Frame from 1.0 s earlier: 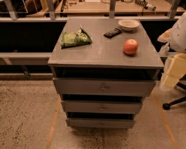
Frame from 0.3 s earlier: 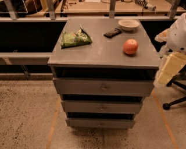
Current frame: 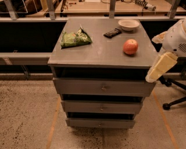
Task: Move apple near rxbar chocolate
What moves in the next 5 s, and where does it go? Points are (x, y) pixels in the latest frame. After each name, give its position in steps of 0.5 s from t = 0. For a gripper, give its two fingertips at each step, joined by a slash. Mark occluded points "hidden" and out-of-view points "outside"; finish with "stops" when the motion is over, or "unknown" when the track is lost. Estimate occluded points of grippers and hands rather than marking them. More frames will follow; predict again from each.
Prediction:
red apple: (130, 47) (130, 47) (130, 47) (130, 47) (130, 47) (130, 47) (130, 47) (130, 47) (129, 47) (127, 38) (127, 31)
white gripper with yellow fingers: (149, 80)/(153, 40) (141, 71)/(152, 39) (136, 62)/(153, 38) (133, 56)/(155, 37) (131, 54)/(153, 37) (125, 52)/(148, 36) (123, 52)/(145, 36) (123, 52)/(138, 40) (122, 52)/(131, 45) (120, 44)/(129, 37) (120, 36)/(129, 29)

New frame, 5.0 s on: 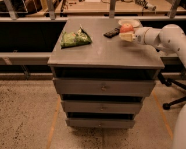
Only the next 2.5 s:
red apple: (127, 31) (125, 30) (123, 30) (122, 31) stops
white gripper with yellow fingers: (120, 36)/(129, 29) (118, 35)/(127, 29) (117, 35)/(126, 29) (116, 35)/(124, 30) (114, 37)/(126, 29) (112, 39)/(128, 28)

